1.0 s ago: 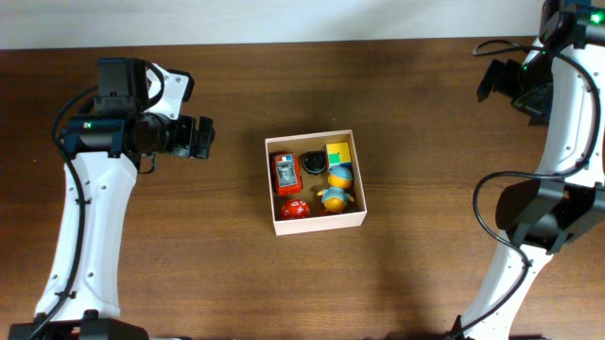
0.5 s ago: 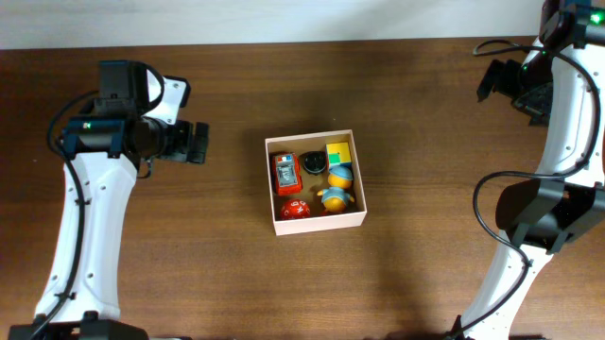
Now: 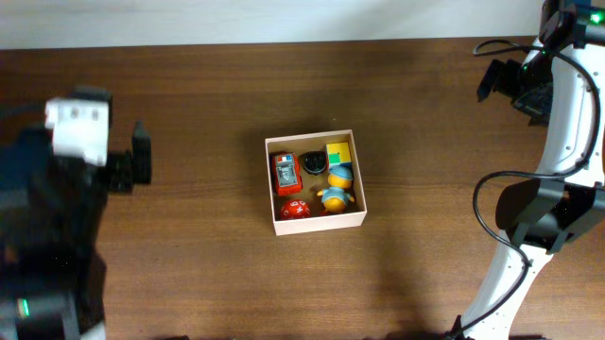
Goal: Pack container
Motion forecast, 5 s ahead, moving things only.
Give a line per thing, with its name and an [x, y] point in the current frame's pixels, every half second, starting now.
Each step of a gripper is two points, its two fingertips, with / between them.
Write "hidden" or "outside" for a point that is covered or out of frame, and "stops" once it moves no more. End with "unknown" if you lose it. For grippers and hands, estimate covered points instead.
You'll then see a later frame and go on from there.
robot's left gripper: [73, 115]/[145, 123] [126, 177]/[185, 186] [162, 207]/[213, 219] stops
robot's right gripper: [479, 100]/[524, 120] [479, 100]/[524, 120] [479, 100]/[524, 120] [479, 100]/[524, 120] [479, 100]/[524, 120] [479, 100]/[524, 120] [473, 98]/[518, 118] [440, 109]/[499, 120] [460, 197]/[517, 210] [449, 194]/[505, 193] [437, 203]/[491, 200]

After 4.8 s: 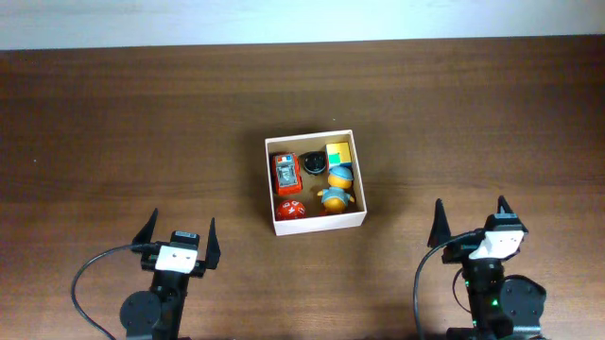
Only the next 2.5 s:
robot's right gripper: [439, 200]/[493, 198] [433, 205]/[484, 202] [423, 209]/[472, 204] stops

